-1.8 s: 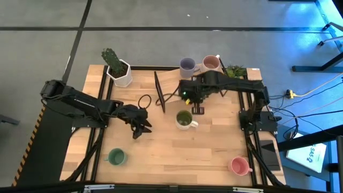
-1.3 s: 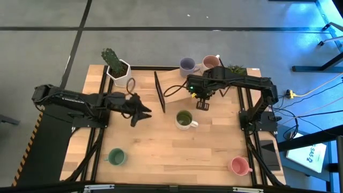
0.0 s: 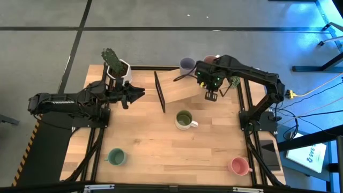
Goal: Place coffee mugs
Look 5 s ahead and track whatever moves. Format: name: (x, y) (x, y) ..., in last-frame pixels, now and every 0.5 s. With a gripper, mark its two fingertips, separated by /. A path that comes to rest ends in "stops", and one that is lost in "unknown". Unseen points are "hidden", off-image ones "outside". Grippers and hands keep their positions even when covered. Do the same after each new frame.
robot's right gripper: (210, 89)/(210, 88) (211, 88)/(211, 88) (210, 90)/(210, 89) (205, 92)/(205, 92) (204, 92)/(204, 92) (201, 91)/(201, 88) (197, 90)/(198, 86) (194, 89)/(194, 84) (192, 86)/(192, 81) (196, 86)/(196, 81) (197, 117)/(196, 112)

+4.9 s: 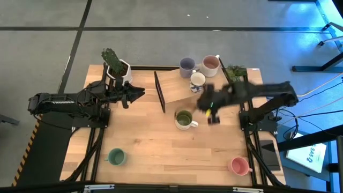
white mug with green interior: (185, 120) (185, 120) (185, 120) hidden hidden hidden (217, 84) (216, 84) (215, 85) (215, 84) (218, 83)
robot's right gripper: (200, 108)/(200, 103) (189, 128)/(187, 124) (189, 130)/(187, 126) (190, 127)/(190, 127) (211, 116)/(211, 116) (222, 92)/(222, 92) (223, 88)/(223, 88) stops

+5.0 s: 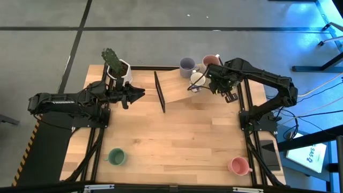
robot's right gripper: (222, 89)/(222, 89) (222, 89)/(222, 89) (218, 89)/(218, 89) (217, 89)/(217, 89) (213, 86)/(213, 86) (211, 86)/(212, 85) (210, 84)/(213, 81) (209, 78)/(212, 74) (215, 91)/(216, 89) (220, 101)/(220, 101) (216, 96)/(216, 96)

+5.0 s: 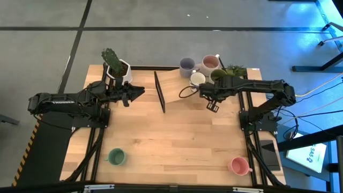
bright pink mug: (239, 166) (239, 166) (239, 166) hidden hidden hidden hidden (179, 91) (171, 95) (178, 79) (176, 79)
robot's left gripper: (145, 89)/(145, 91) (144, 88)/(145, 91) (145, 95)/(145, 98) (145, 102)/(143, 105) (145, 101)/(144, 104) (145, 101)/(144, 104) (145, 101)/(144, 104) (145, 99)/(144, 103) (146, 98)/(144, 101) (146, 96)/(145, 99) (145, 94)/(145, 96)
robot's right gripper: (216, 96)/(216, 96) (215, 93)/(215, 93) (222, 131)/(223, 128) (231, 167)/(234, 160) (233, 170)/(237, 162) (231, 171)/(235, 165) (219, 160)/(219, 160) (196, 106)/(196, 106) (178, 100)/(178, 100) (183, 87)/(183, 87) (183, 84)/(183, 84)

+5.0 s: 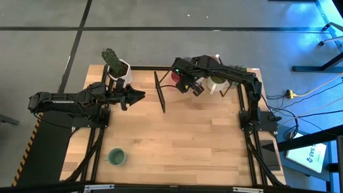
bright pink mug: (176, 79) (175, 80) (173, 78) (172, 77) (172, 76) (171, 75) stops
robot's left gripper: (145, 94)/(145, 96) (145, 93)/(145, 96) (145, 93)/(145, 96) (145, 93)/(145, 96) (145, 93)/(145, 96) (145, 93)/(145, 96) (145, 101)/(143, 104) (128, 132)/(126, 136) (114, 166)/(113, 172) (115, 167)/(115, 173) (114, 162)/(113, 169)
robot's right gripper: (183, 84)/(183, 84) (182, 84)/(182, 83) (179, 83)/(175, 79) (178, 75)/(176, 70) (179, 85)/(179, 85) (176, 81)/(176, 81) (175, 81)/(175, 81) (179, 88)/(179, 88) (184, 97)/(181, 93) (183, 99)/(180, 94) (183, 103)/(180, 98)

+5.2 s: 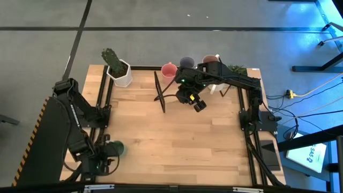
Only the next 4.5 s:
teal green mug: (117, 149) (115, 147) (125, 142) (154, 131) (160, 127) (162, 130) (161, 131) (160, 131) (160, 133) (160, 135)
robot's left gripper: (114, 153)/(114, 160) (114, 151)/(115, 157) (127, 148)/(127, 149) (151, 135)/(151, 135) (156, 134)/(155, 134) (159, 134)/(159, 135) (157, 134)/(156, 135) (157, 133)/(156, 134) (156, 138)/(154, 139) (159, 134)/(155, 138)
robot's right gripper: (183, 103)/(180, 98) (184, 103)/(181, 98) (185, 103)/(182, 99) (187, 111)/(183, 107) (192, 117)/(188, 112) (192, 119)/(189, 114) (193, 124)/(190, 119) (194, 128)/(191, 122) (195, 130)/(192, 124) (195, 131)/(193, 125)

